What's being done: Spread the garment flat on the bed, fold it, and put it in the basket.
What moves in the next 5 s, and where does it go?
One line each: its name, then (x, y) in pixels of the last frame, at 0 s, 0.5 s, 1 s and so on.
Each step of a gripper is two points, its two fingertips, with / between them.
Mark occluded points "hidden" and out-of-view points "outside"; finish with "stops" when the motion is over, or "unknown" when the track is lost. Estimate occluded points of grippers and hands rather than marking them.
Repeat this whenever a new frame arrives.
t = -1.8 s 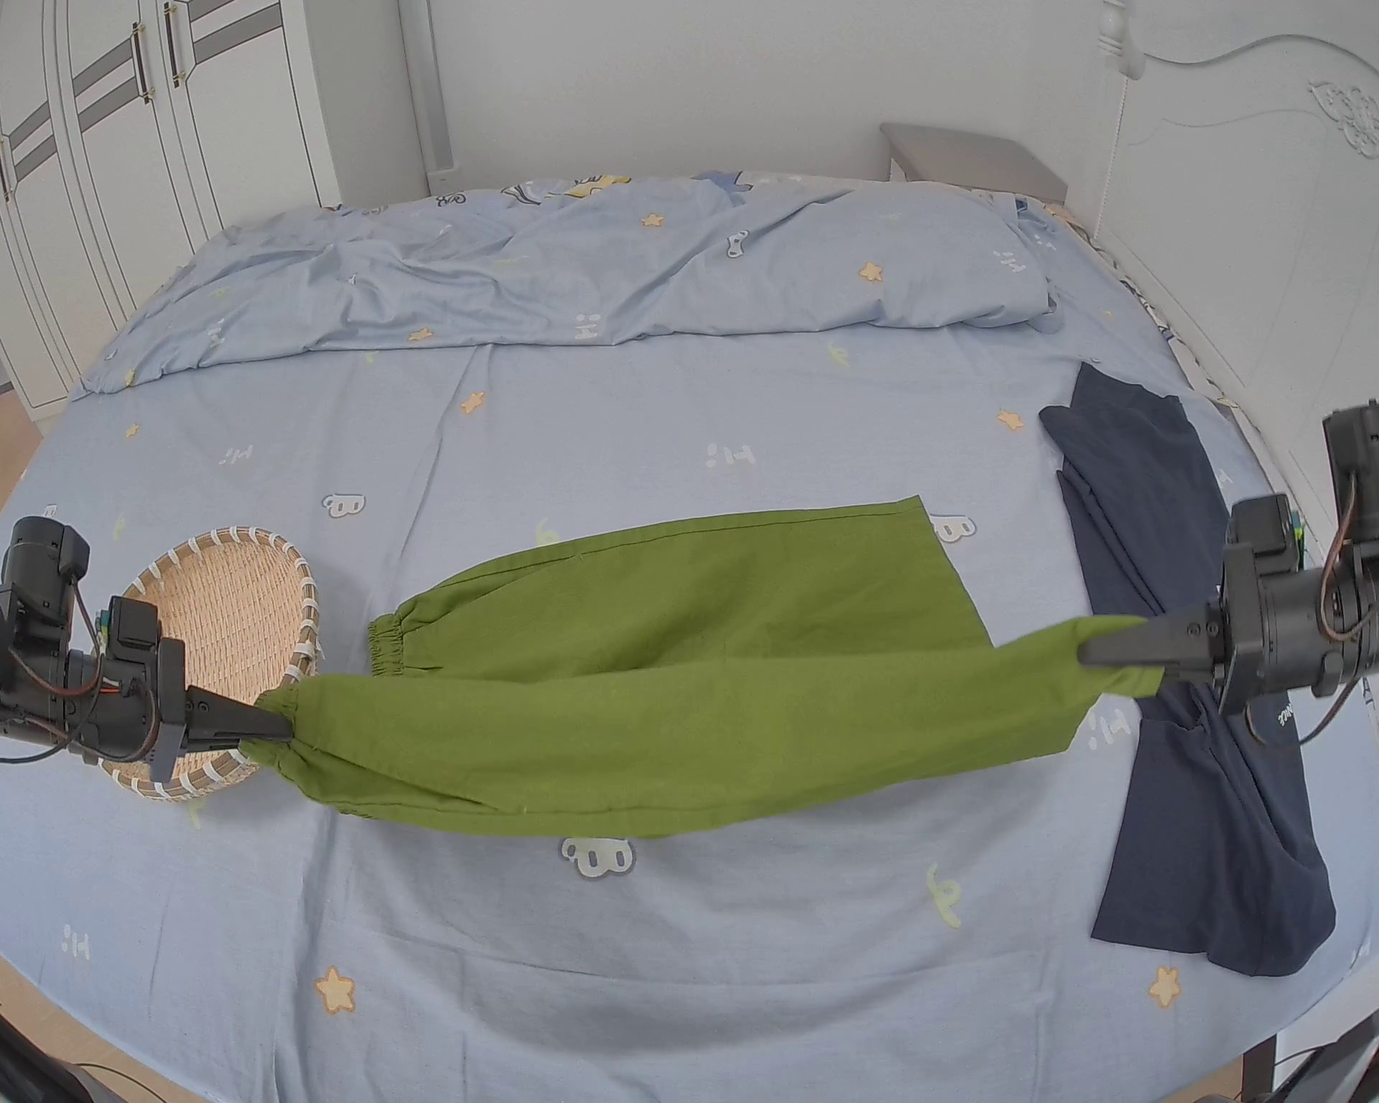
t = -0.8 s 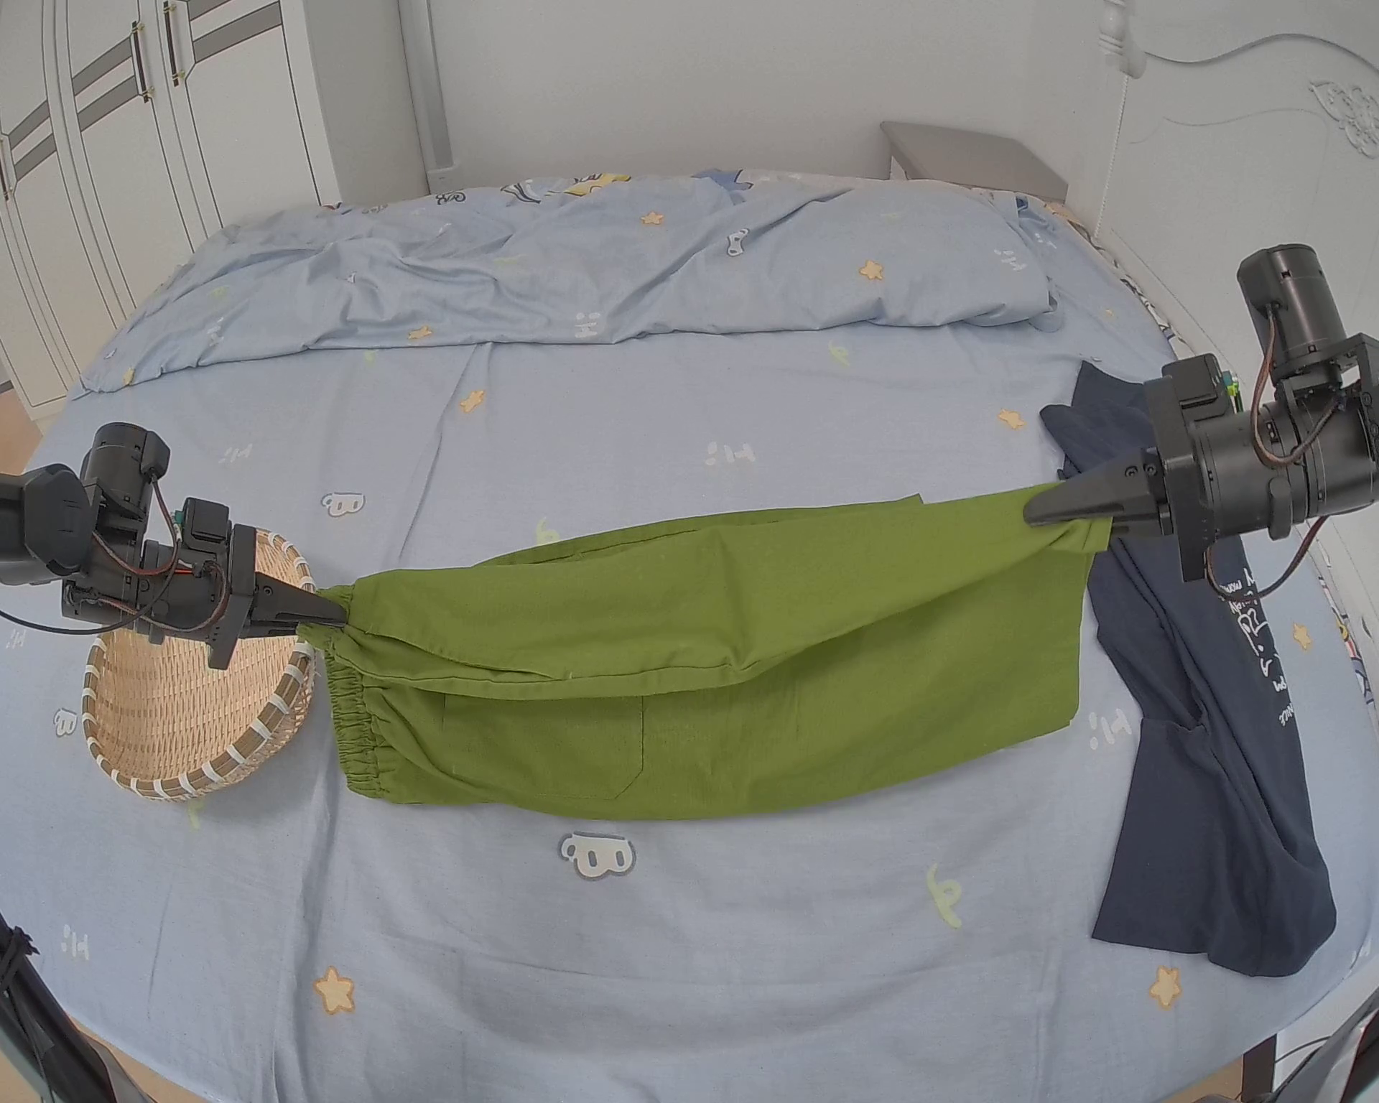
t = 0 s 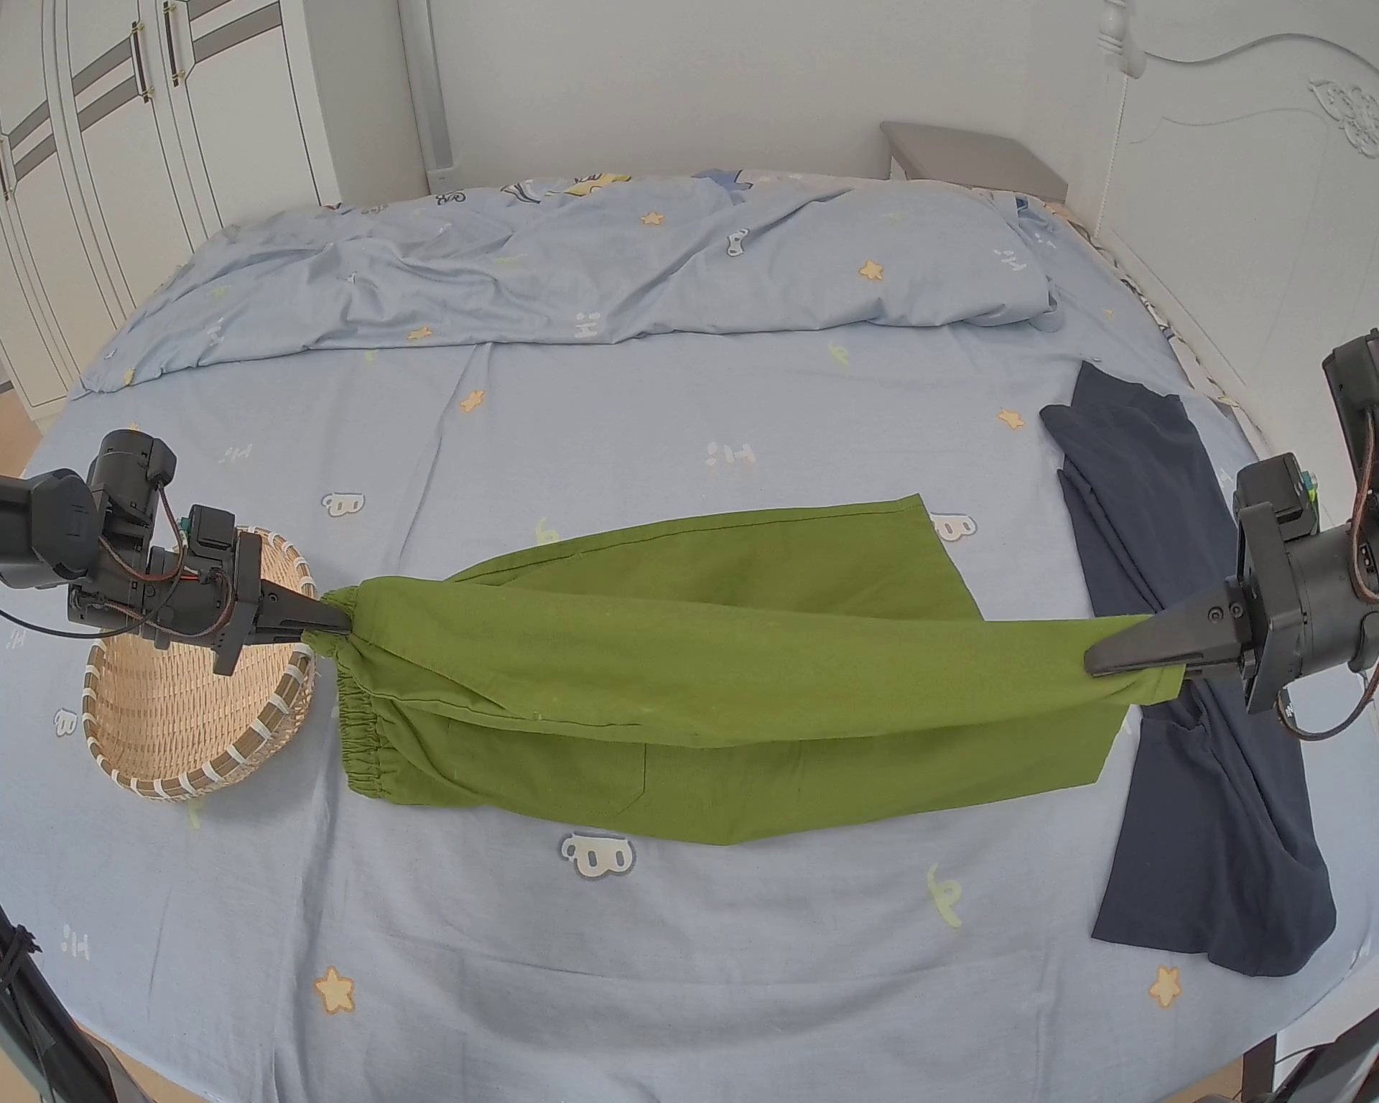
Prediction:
green shorts: (722, 681) (716, 666) (711, 651) (707, 653) (705, 653) (702, 655) (694, 664) (694, 664) (689, 655) stops
robot's left gripper: (335, 622)/(339, 615) (332, 615)/(335, 609) (329, 594)/(333, 587) (338, 592)/(342, 585) (347, 600)/(351, 594) (349, 605)/(353, 599) (341, 629)/(380, 571) (376, 626)/(418, 572) (404, 564)/(443, 500) (406, 578)/(446, 510) (379, 668)/(426, 617)
robot's right gripper: (1085, 662)/(1088, 668) (1024, 517)/(1027, 524) (972, 461)/(976, 467) (967, 475)/(971, 479) (962, 480)/(966, 484) (948, 487)/(952, 491) (912, 485)/(957, 525) (907, 492)/(952, 531) (906, 497)/(952, 536) (903, 504)/(950, 542) (914, 487)/(960, 525)

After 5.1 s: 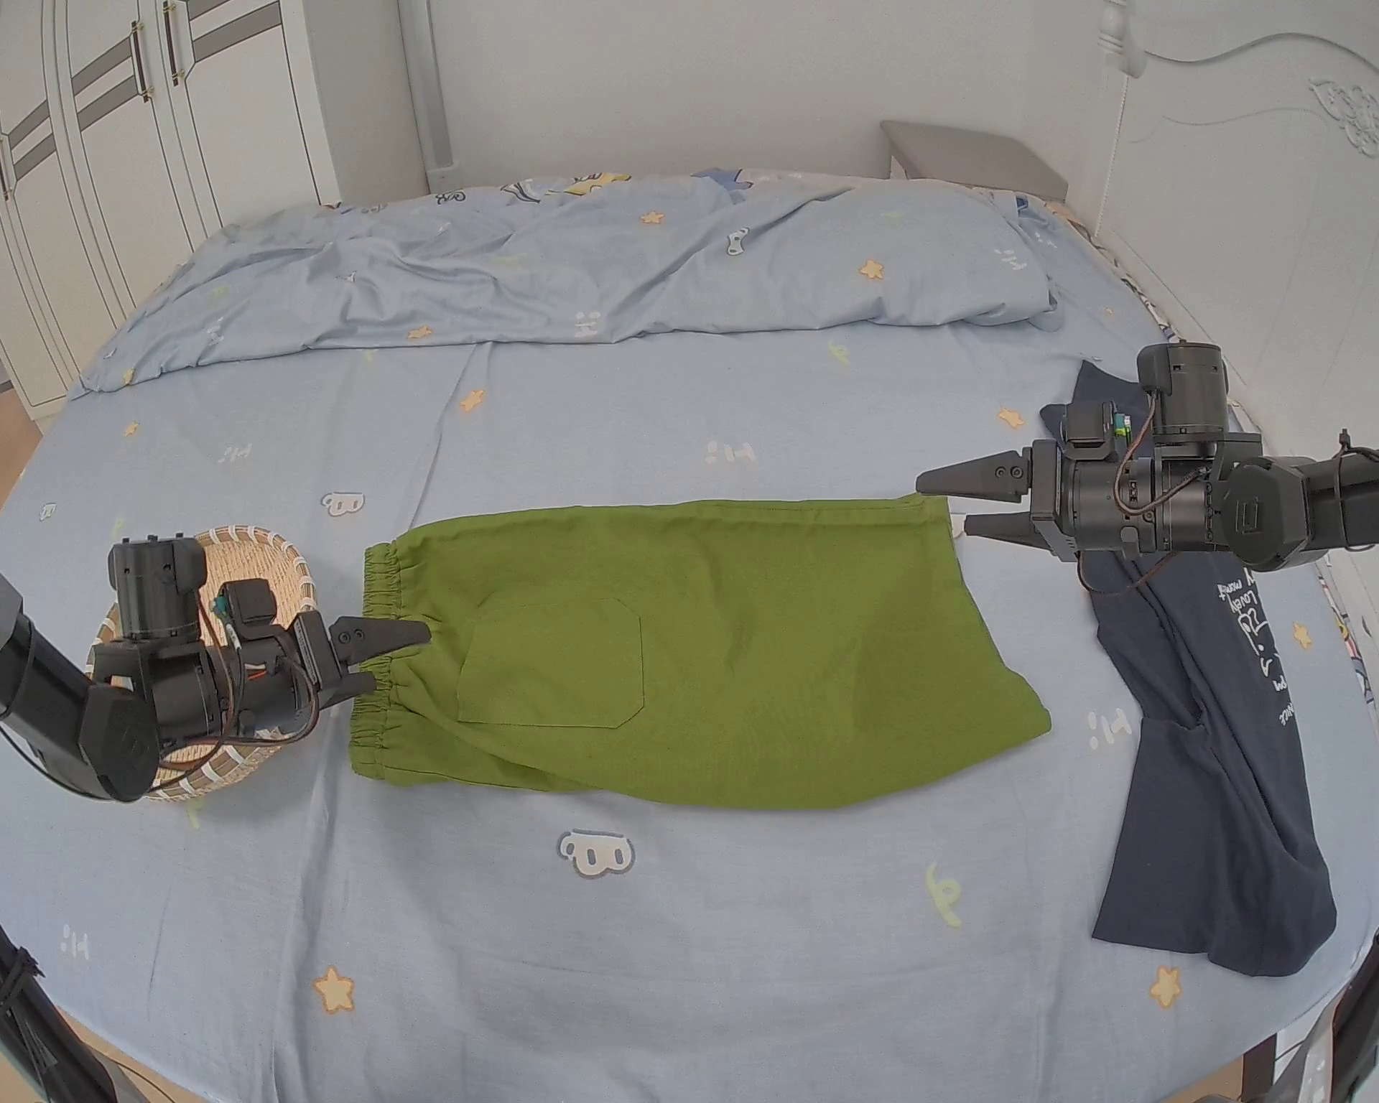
green shorts: (687, 653) (687, 653) (687, 653) (687, 653) (687, 653) (683, 648) (680, 646) (680, 648) (686, 662) (699, 690) (698, 767)
robot's left gripper: (366, 671)/(416, 627) (343, 701)/(402, 670) (373, 721)/(435, 693) (384, 715)/(428, 665) (414, 690)/(420, 683) (408, 669)/(415, 659) (401, 649)/(407, 639) (408, 652)/(414, 642) (412, 655)/(419, 644) (412, 676)/(418, 666) (377, 753)/(385, 743)
robot's right gripper: (914, 487)/(960, 526) (910, 486)/(956, 524) (909, 486)/(956, 524) (910, 487)/(956, 525) (930, 495)/(976, 533) (992, 542)/(1037, 578) (976, 639)/(1024, 666) (938, 680)/(985, 706) (957, 696)/(964, 704) (985, 674)/(988, 678) (1018, 802)/(1020, 805)

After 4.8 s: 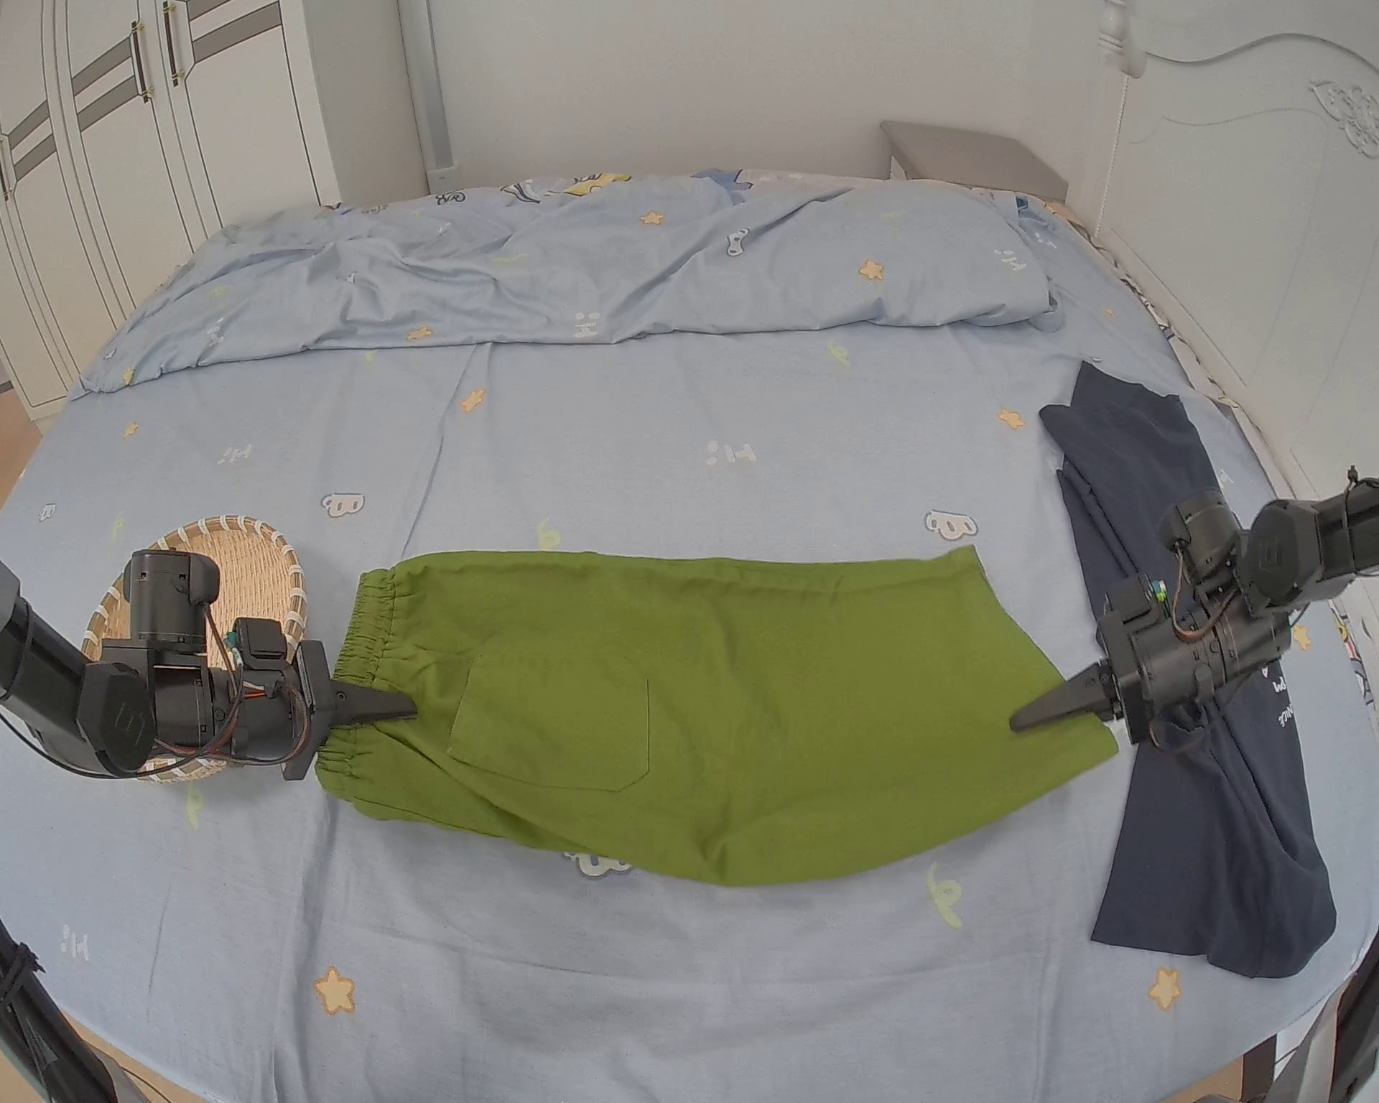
green shorts: (707, 707) (692, 851) (671, 929) (613, 923) (565, 905) (575, 892) (614, 886) (687, 900) (724, 924) (735, 931) (735, 931)
robot's left gripper: (397, 710)/(404, 700) (351, 860)/(359, 855) (330, 937)/(339, 934) (270, 899)/(279, 896) (208, 828)/(218, 828) (273, 792)/(286, 797) (454, 805)/(472, 819) (669, 857)/(697, 868) (767, 901)/(885, 930) (771, 869)/(935, 891) (498, 880)/(580, 870)
robot's right gripper: (1008, 722)/(1011, 726) (1020, 929)/(1023, 930) (1020, 980)/(1030, 978) (1055, 866)/(1084, 866) (1105, 727)/(1140, 727) (1116, 711)/(1153, 712) (1114, 711)/(1154, 711) (1114, 712)/(1154, 714) (1110, 717)/(1151, 719) (1111, 715)/(1152, 718) (1124, 714)/(1162, 714)

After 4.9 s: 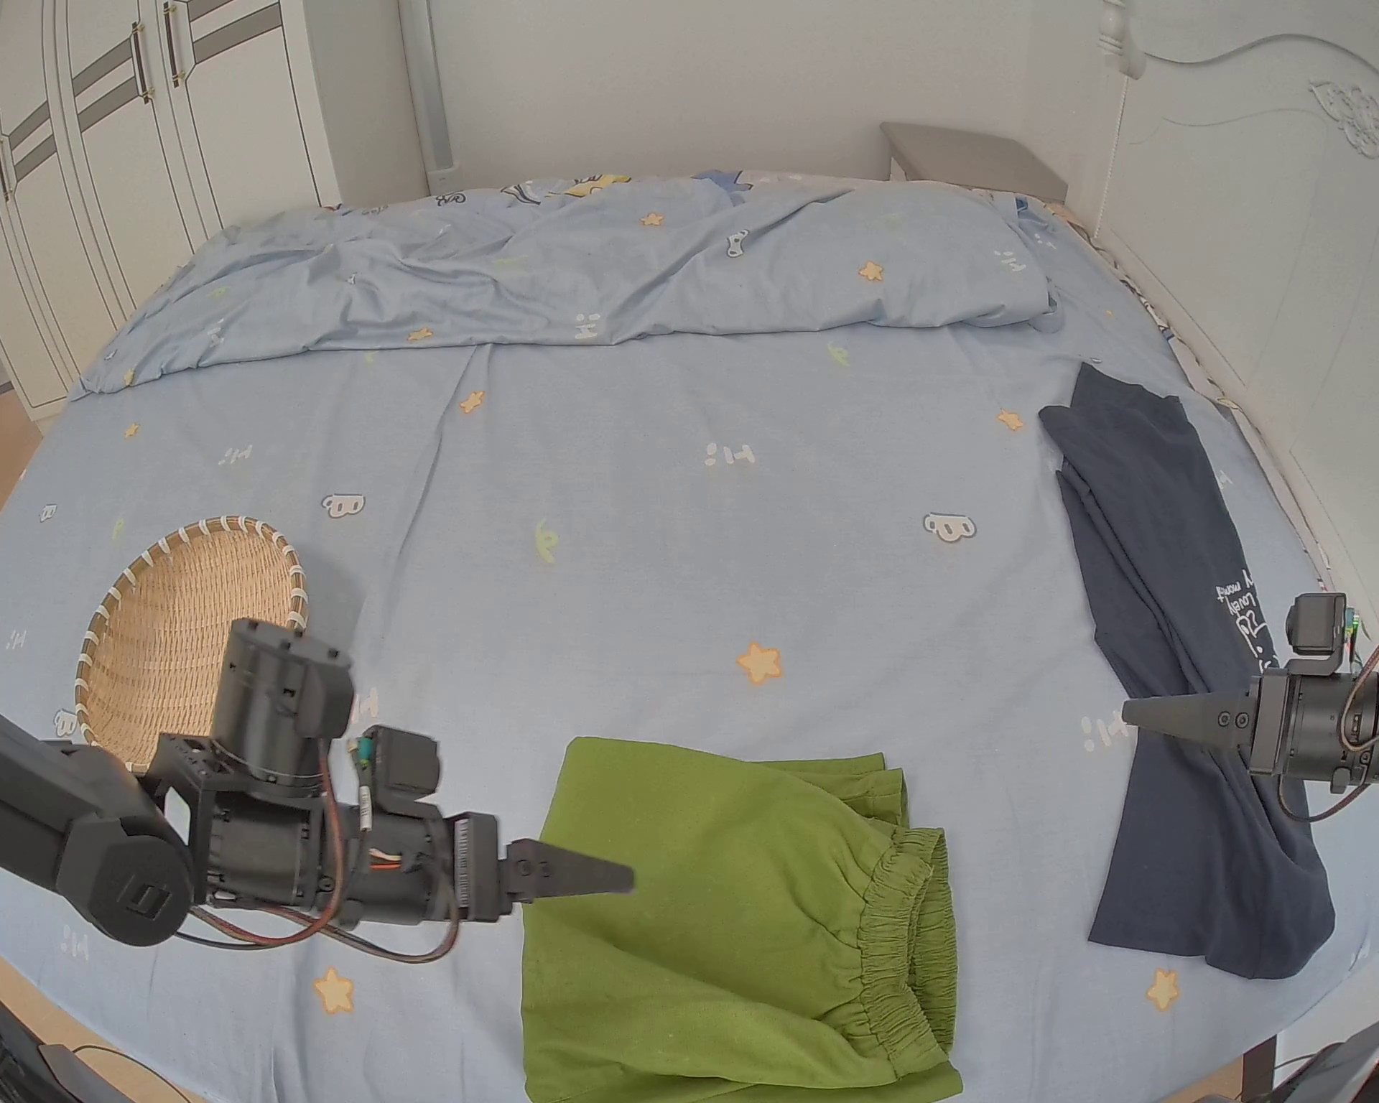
green shorts: (735, 931) (738, 932) (744, 934) (713, 923) (582, 837) (459, 738) (435, 708) (434, 709) (435, 657) (410, 584) (362, 608)
woven basket: (192, 648) (192, 648) (192, 648) (192, 648) (192, 648) (197, 650) (231, 656) (301, 666) (346, 673) stops
robot's left gripper: (532, 879)/(626, 869) (537, 923)/(613, 916) (635, 950)/(707, 940) (632, 943)/(640, 940) (539, 846)/(548, 842) (404, 673)/(412, 668) (395, 658)/(404, 654) (405, 666)/(413, 662) (404, 619)/(412, 616) (352, 458)/(362, 454) (291, 600)/(299, 596)
robot's right gripper: (1120, 712)/(1159, 713) (1137, 715)/(1170, 709) (1136, 722)/(1167, 713) (1141, 693)/(1171, 689) (1135, 663)/(1165, 664) (1110, 669)/(1145, 671) (1109, 669)/(1144, 671) (1102, 680)/(1137, 679) (1102, 684)/(1136, 681) (1106, 673)/(1144, 672) (1111, 669)/(1147, 668)

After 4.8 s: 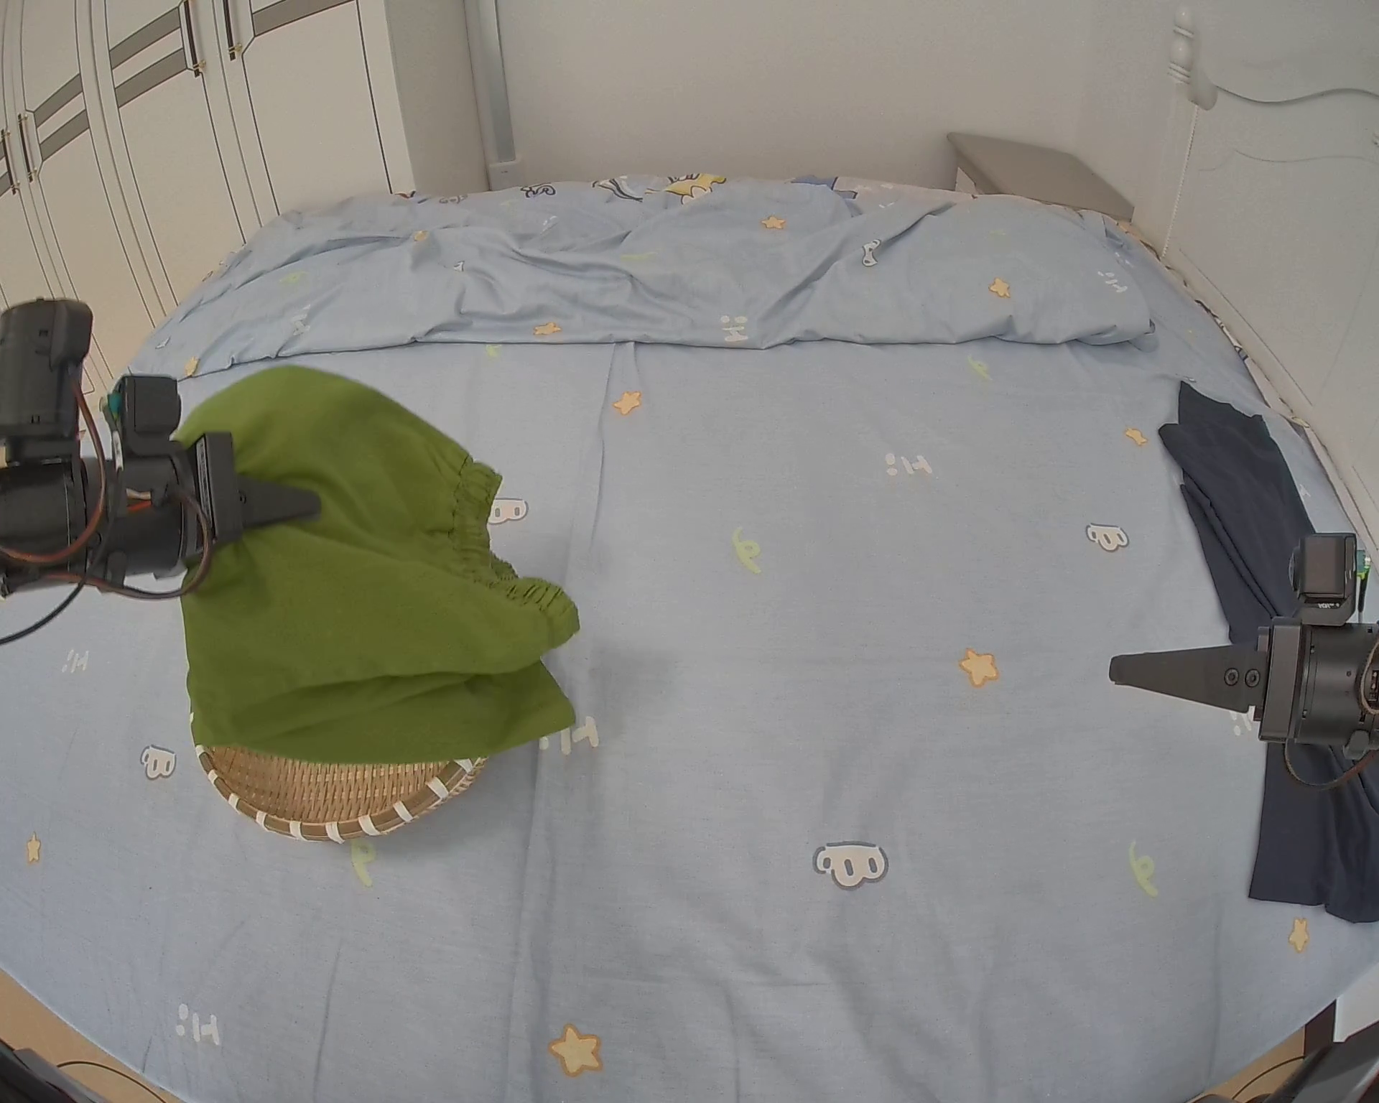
green shorts: (362, 588) (362, 637) (362, 687) (362, 708) stops
robot's left gripper: (300, 498)/(308, 493) (289, 709)/(297, 705) (293, 700)/(302, 694) (251, 686)/(319, 638) (192, 616)/(277, 575) (46, 748)/(126, 735) (46, 917)/(119, 935) (63, 923)/(163, 982) stops
robot's right gripper: (1108, 670)/(1146, 669) (1114, 673)/(1149, 669) (1112, 680)/(1146, 673) (1114, 678)/(1147, 671) (1167, 700)/(1200, 671) (1292, 905)/(1323, 811) (1277, 995)/(1328, 899) (1268, 950)/(1334, 891) (1298, 922)/(1370, 874) (1287, 938)/(1361, 878) (1295, 928)/(1366, 875)

